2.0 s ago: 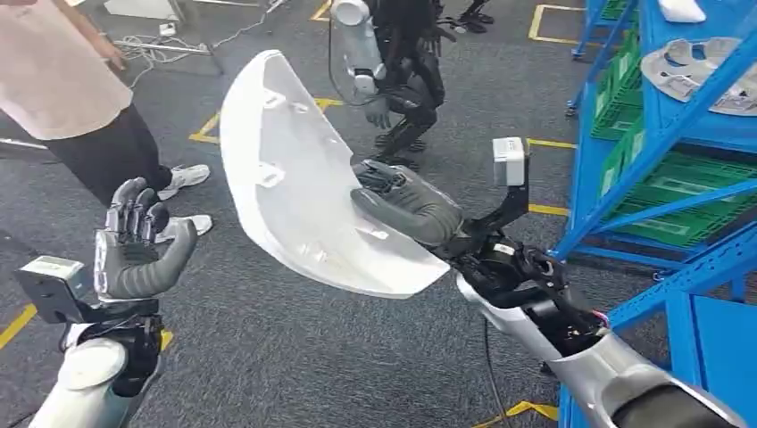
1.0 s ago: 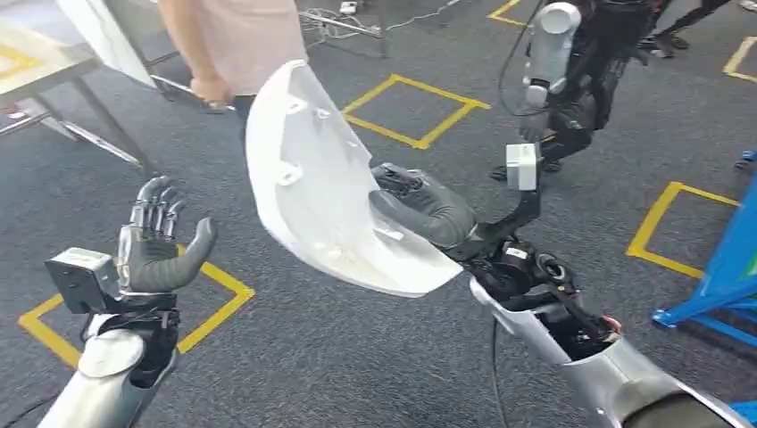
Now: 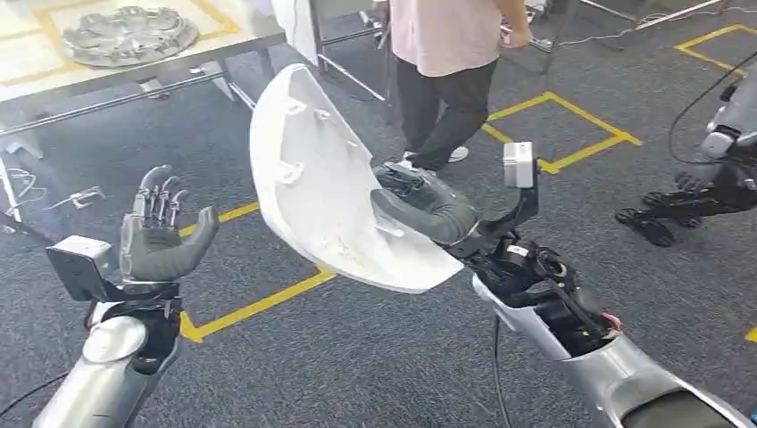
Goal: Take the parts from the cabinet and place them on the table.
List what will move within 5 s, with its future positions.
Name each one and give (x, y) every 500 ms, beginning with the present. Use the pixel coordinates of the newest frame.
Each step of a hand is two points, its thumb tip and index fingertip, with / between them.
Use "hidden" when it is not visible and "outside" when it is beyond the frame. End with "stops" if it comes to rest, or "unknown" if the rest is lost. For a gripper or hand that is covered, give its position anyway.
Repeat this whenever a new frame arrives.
white plastic mirror cover: (339, 193) (336, 190) (333, 188) (329, 190) (323, 193) (317, 193) (313, 192) (312, 192) (315, 191) (320, 190) (307, 192)
left robot hand: (209, 210)/(164, 169) (205, 211)/(160, 171) (200, 211)/(157, 173) (198, 210)/(154, 172) (195, 210)/(150, 174) (191, 211)/(146, 176) (189, 212)/(144, 176) (189, 212)/(144, 176) (191, 211)/(146, 176) (197, 210)/(152, 175) (189, 214)/(144, 177)
right robot hand: (374, 194)/(374, 170) (369, 192)/(369, 169) (365, 191)/(365, 167) (362, 192)/(362, 169) (359, 194)/(358, 171) (354, 194)/(354, 171) (351, 193)/(351, 170) (350, 193)/(350, 169) (352, 192)/(352, 169) (357, 192)/(358, 168) (346, 192)/(346, 170)

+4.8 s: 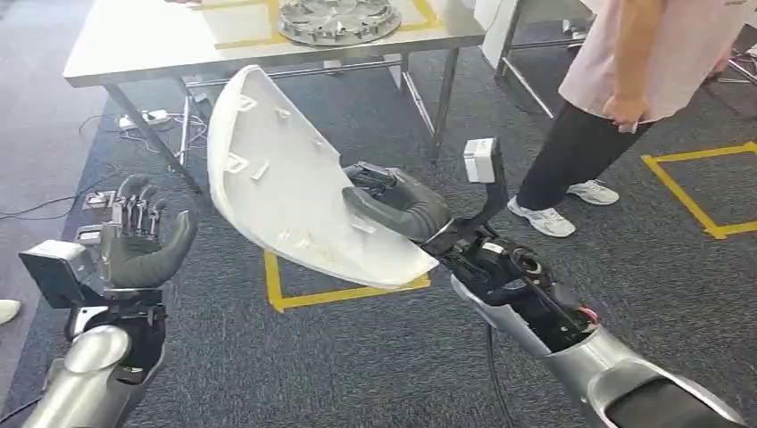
white plastic mirror cover: (305, 192) (310, 192) (304, 192) (306, 190) (319, 187) (326, 189) (325, 191) (316, 183) (321, 172) (306, 168) (306, 167)
left robot hand: (187, 214)/(143, 177) (192, 213)/(145, 176) (189, 215)/(144, 178) (191, 215)/(147, 177) (200, 210)/(156, 171) (208, 212)/(166, 172) (209, 215)/(168, 174) (202, 216)/(160, 176) (207, 214)/(165, 174) (196, 218)/(154, 176) (199, 215)/(156, 174)
right robot hand: (344, 192)/(345, 169) (348, 193)/(348, 170) (343, 193)/(343, 170) (345, 191)/(345, 169) (357, 188)/(357, 164) (363, 191)/(363, 168) (362, 192)/(362, 170) (354, 185)/(354, 162) (360, 175)/(360, 152) (347, 171)/(347, 148) (347, 168)/(348, 147)

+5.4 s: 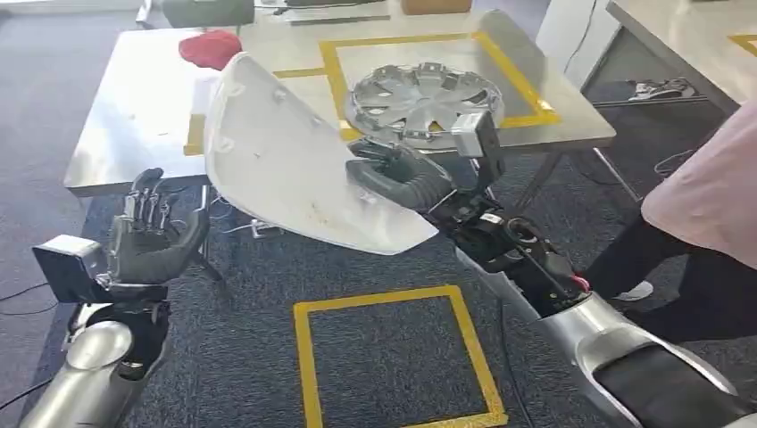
white plastic mirror cover: (305, 166) (318, 148) (331, 130) (351, 118) (370, 114) (378, 112) (367, 110) (348, 116) (332, 121) (313, 126) (282, 132)
left robot hand: (201, 213)/(157, 171) (194, 215)/(149, 175) (187, 217)/(142, 178) (183, 221)/(137, 182) (183, 220)/(136, 181) (184, 215)/(136, 175) (181, 216)/(133, 177) (188, 216)/(140, 179) (186, 217)/(139, 179) (183, 217)/(135, 177) (173, 213)/(124, 172)
right robot hand: (348, 167)/(349, 145) (360, 149)/(362, 129) (372, 132)/(376, 112) (390, 119)/(393, 100) (408, 113)/(410, 94) (415, 111)/(418, 92) (404, 109)/(407, 91) (386, 114)/(388, 98) (370, 119)/(372, 103) (351, 124)/(352, 109) (321, 129)/(322, 114)

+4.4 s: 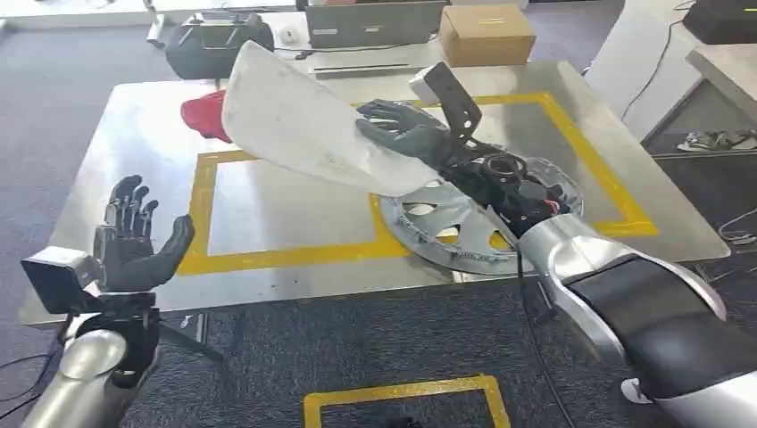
white plastic mirror cover: (319, 125) (288, 131) (275, 138) (278, 143) (280, 160) (300, 194) (309, 213) (318, 218) (322, 220) (317, 224) (308, 227)
left robot hand: (184, 218)/(137, 179) (175, 214)/(126, 173) (180, 210)/(132, 168) (190, 209)/(145, 166) (187, 208)/(140, 167) (195, 206)/(150, 165) (201, 206)/(155, 166) (204, 206)/(157, 165) (200, 203)/(157, 164) (198, 201)/(155, 165) (194, 202)/(154, 166)
right robot hand: (357, 123)/(358, 108) (327, 128)/(328, 113) (314, 134)/(315, 119) (318, 140)/(319, 125) (318, 154)/(319, 141) (331, 184)/(333, 171) (337, 201)/(340, 189) (343, 209)/(347, 196) (332, 206)/(348, 189) (323, 197)/(348, 179) (335, 172)/(344, 161)

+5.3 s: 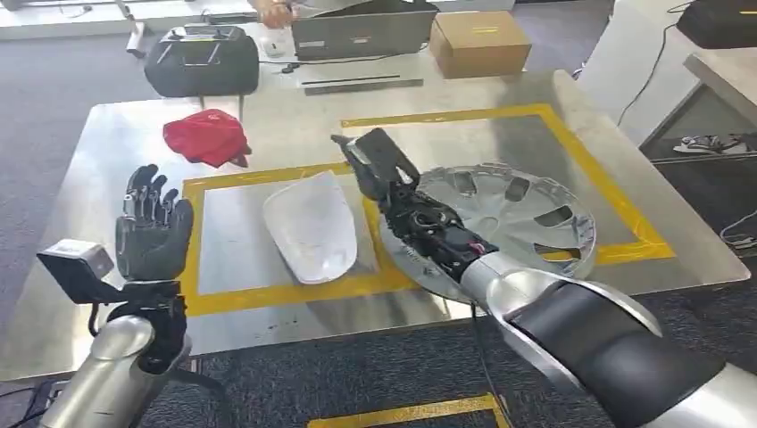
white plastic mirror cover: (311, 227) (307, 226) (304, 226) (307, 226) (307, 228) (306, 229) (296, 219) (318, 205) (292, 188) (328, 166) (317, 149)
left robot hand: (184, 201)/(153, 168) (162, 214)/(151, 181) (151, 214)/(149, 180) (135, 216)/(142, 180) (140, 213)/(148, 177) (145, 210)/(155, 175) (117, 215)/(131, 177) (137, 210)/(150, 174) (123, 216)/(137, 179) (142, 209)/(154, 173) (131, 210)/(144, 174)
right robot hand: (345, 147)/(334, 137) (420, 92)/(373, 80) (468, 106)/(399, 79) (484, 129)/(410, 99) (492, 138)/(418, 107) (500, 147)/(426, 115) (483, 143)/(406, 112) (503, 149)/(425, 117) (486, 143)/(407, 112) (505, 149)/(425, 115) (497, 148)/(418, 115)

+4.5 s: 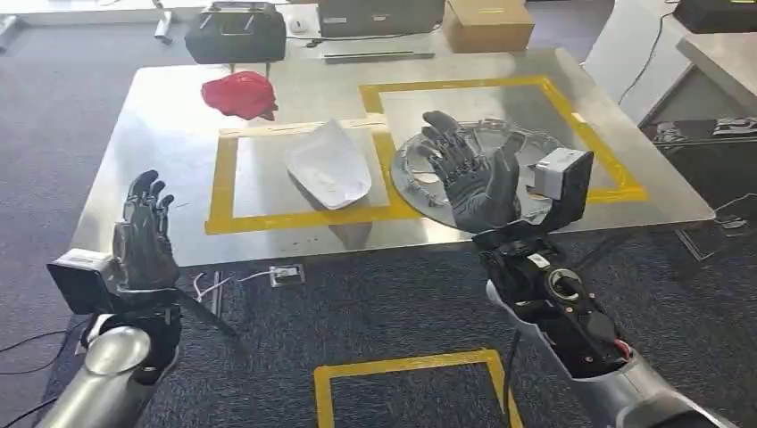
white plastic mirror cover: (328, 166) (317, 149) (306, 133) (296, 117) (295, 100) (296, 84) (301, 70) (306, 57) (316, 45) (248, 45) (237, 44)
left robot hand: (142, 209)/(154, 173) (131, 210)/(144, 174) (120, 212)/(133, 176) (109, 213)/(123, 177) (111, 208)/(124, 174) (114, 205)/(126, 172) (114, 206)/(127, 173) (114, 207)/(128, 175) (122, 206)/(136, 174) (101, 215)/(115, 182) (123, 206)/(137, 173)
right robot hand: (505, 149)/(425, 115) (497, 148)/(418, 115) (489, 147)/(410, 115) (481, 145)/(403, 116) (488, 143)/(407, 115) (493, 143)/(410, 114) (491, 147)/(410, 117) (490, 151)/(410, 120) (498, 155)/(420, 123) (471, 153)/(397, 123) (493, 156)/(415, 125)

